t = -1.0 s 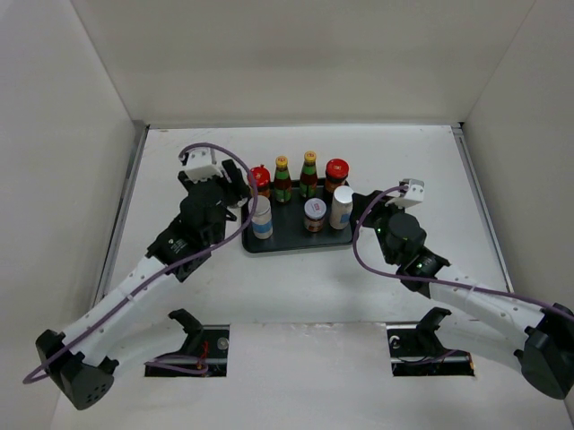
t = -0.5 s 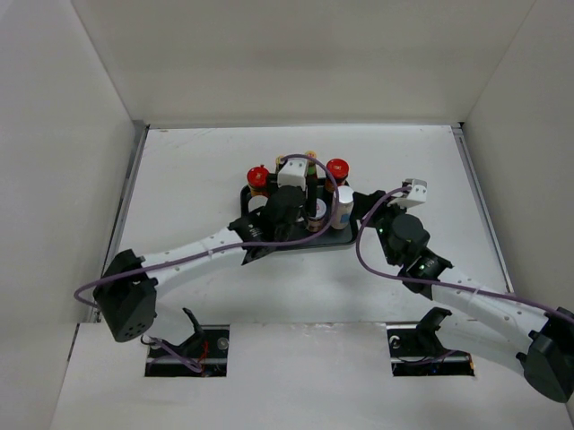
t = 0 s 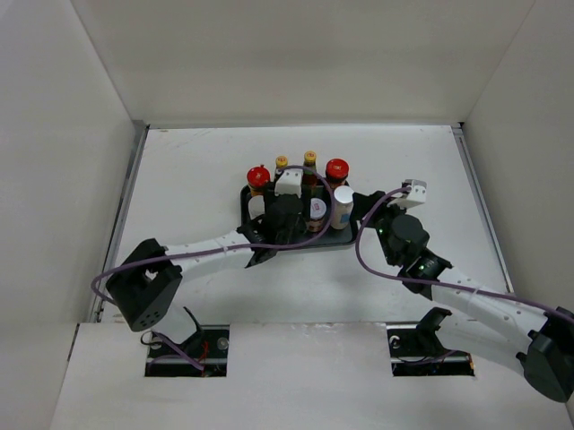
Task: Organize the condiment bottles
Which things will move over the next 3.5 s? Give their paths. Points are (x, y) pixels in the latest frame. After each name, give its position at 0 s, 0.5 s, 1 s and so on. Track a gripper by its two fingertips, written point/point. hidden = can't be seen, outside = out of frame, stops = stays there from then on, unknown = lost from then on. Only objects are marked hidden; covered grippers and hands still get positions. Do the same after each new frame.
robot's left gripper: (282, 195)/(304, 198) (282, 204)/(303, 206) (280, 209)/(305, 210) (280, 201)/(316, 203) (287, 196)/(325, 203) (206, 224)/(239, 211) (203, 186)/(234, 168) (196, 217)/(227, 197)
robot's right gripper: (354, 193)/(368, 195) (354, 193)/(368, 195) (353, 193)/(369, 196) (350, 193)/(373, 197) (365, 195)/(366, 195) (376, 189)/(394, 197) (380, 188)/(394, 196) (392, 199)/(395, 200)

